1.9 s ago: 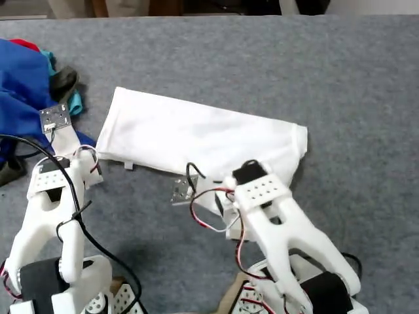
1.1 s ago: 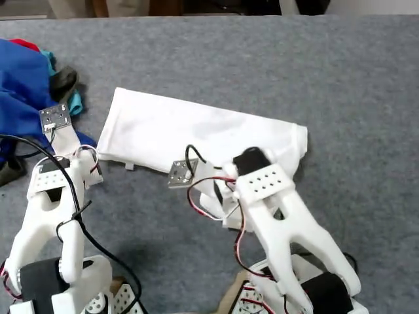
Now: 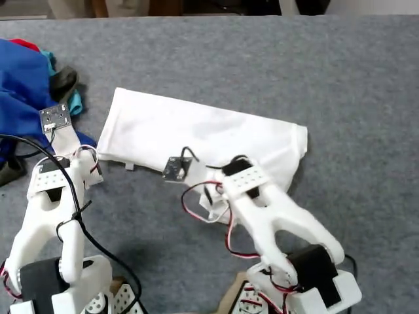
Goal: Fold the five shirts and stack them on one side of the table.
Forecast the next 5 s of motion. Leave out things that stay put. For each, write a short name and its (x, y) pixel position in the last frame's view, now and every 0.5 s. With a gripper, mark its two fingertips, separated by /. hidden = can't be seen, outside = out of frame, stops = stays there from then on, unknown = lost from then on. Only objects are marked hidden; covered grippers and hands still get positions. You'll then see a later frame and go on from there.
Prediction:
right gripper: (228, 215)/(228, 218) (227, 206)/(227, 210) (238, 169)/(238, 173) (236, 149)/(235, 154) (236, 140)/(235, 151) (247, 153)/(244, 169) (260, 148)/(256, 155) (255, 135)/(251, 142) (232, 152)/(228, 159) (223, 141)/(220, 148) (219, 122)/(216, 130)

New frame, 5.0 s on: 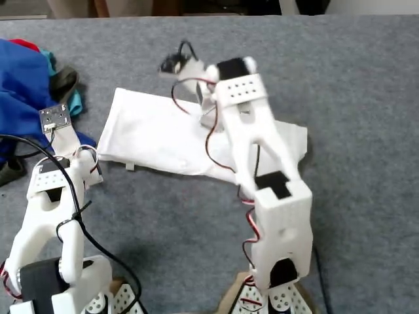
white shirt: (202, 142) (202, 142) (202, 142) (201, 142) (201, 143) (201, 143) (200, 144) (201, 143) (202, 143) (209, 141) (225, 143)
left gripper: (83, 175)/(94, 173) (73, 153)/(92, 145) (83, 122)/(113, 109) (89, 119)/(118, 111) (91, 124)/(117, 118) (93, 128)/(117, 124) (95, 133)/(118, 133) (103, 131)/(118, 133) (114, 125)/(118, 126) (145, 115)/(150, 117) (199, 124)/(204, 126)
right gripper: (219, 122)/(216, 130) (273, 91)/(268, 97) (303, 89)/(296, 92) (315, 93)/(308, 96) (315, 94)/(308, 96) (314, 95)/(307, 97) (313, 96)/(306, 99) (314, 94)/(307, 97) (317, 89)/(310, 92) (385, 105)/(378, 106) (415, 145)/(407, 145)

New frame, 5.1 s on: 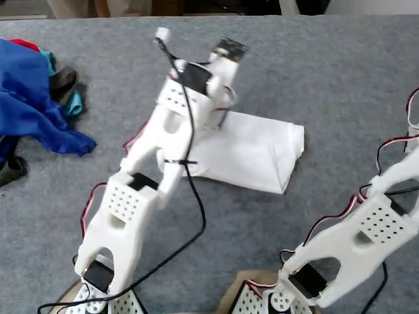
white shirt: (229, 143) (240, 145) (246, 148) (251, 150) stops
left gripper: (211, 126)/(215, 128) (251, 136)/(256, 139) (271, 144)/(276, 147) (283, 150)/(291, 155) (280, 145)/(300, 158) (178, 90)/(198, 92) (130, 109)/(143, 108) (131, 137)/(143, 135) (129, 158)/(140, 155) stops
right gripper: (418, 154)/(411, 154) (413, 158)/(406, 158) (412, 159)/(405, 158) (412, 159)/(405, 158) (409, 158)/(401, 157) (368, 129)/(361, 133) (325, 123)/(318, 128) (317, 122)/(310, 127) (288, 120)/(282, 125) (276, 114)/(269, 118) (268, 128)/(262, 133)

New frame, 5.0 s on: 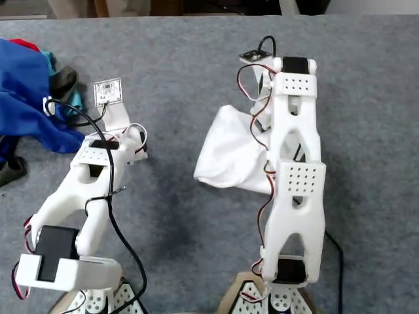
right gripper: (268, 128)/(262, 133) (275, 120)/(268, 124) (275, 135)/(268, 140) (289, 159)/(282, 164) (289, 118)/(282, 123) (274, 122)/(267, 127) (276, 159)/(270, 163) (276, 145)/(270, 150) (275, 134)/(268, 139) (278, 152)/(271, 157) (283, 173)/(276, 177)

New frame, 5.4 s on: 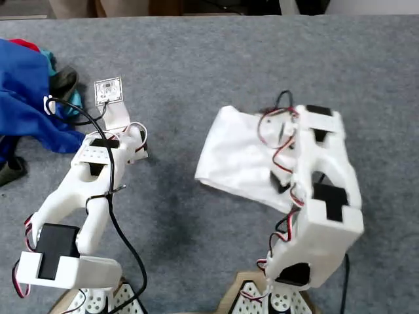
left gripper: (132, 154)/(143, 152) (155, 147)/(166, 145) (208, 128)/(218, 128) (221, 128)/(230, 128) (223, 127)/(232, 127) (214, 119)/(223, 119) (220, 125)/(229, 125) (218, 124)/(227, 124) (213, 125)/(222, 126) (211, 140)/(220, 140) (209, 154)/(218, 155)
right gripper: (287, 189)/(281, 193) (310, 137)/(303, 142) (303, 134)/(297, 138) (302, 122)/(296, 126) (314, 111)/(308, 114) (302, 142)/(296, 146) (298, 165)/(292, 169) (301, 169)/(294, 173) (306, 160)/(299, 165) (307, 150)/(301, 154) (309, 140)/(302, 144)

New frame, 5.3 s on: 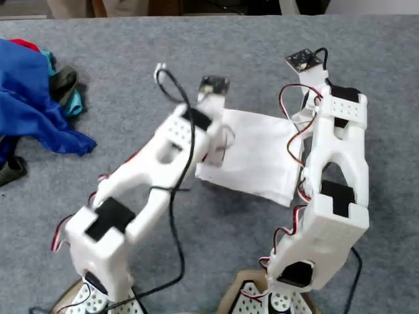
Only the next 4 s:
left gripper: (208, 163)/(217, 164) (203, 163)/(212, 164) (198, 163)/(208, 164) (204, 139)/(213, 140) (203, 125)/(213, 126) (200, 118)/(209, 119) (153, 95)/(162, 96) (115, 87)/(124, 86) (115, 86)/(124, 85)
right gripper: (310, 133)/(303, 138) (308, 130)/(301, 135) (306, 127)/(299, 132) (296, 155)/(289, 159) (293, 169)/(287, 173) (296, 173)/(289, 177) (295, 187)/(288, 189) (279, 182)/(272, 183) (265, 179)/(259, 177)

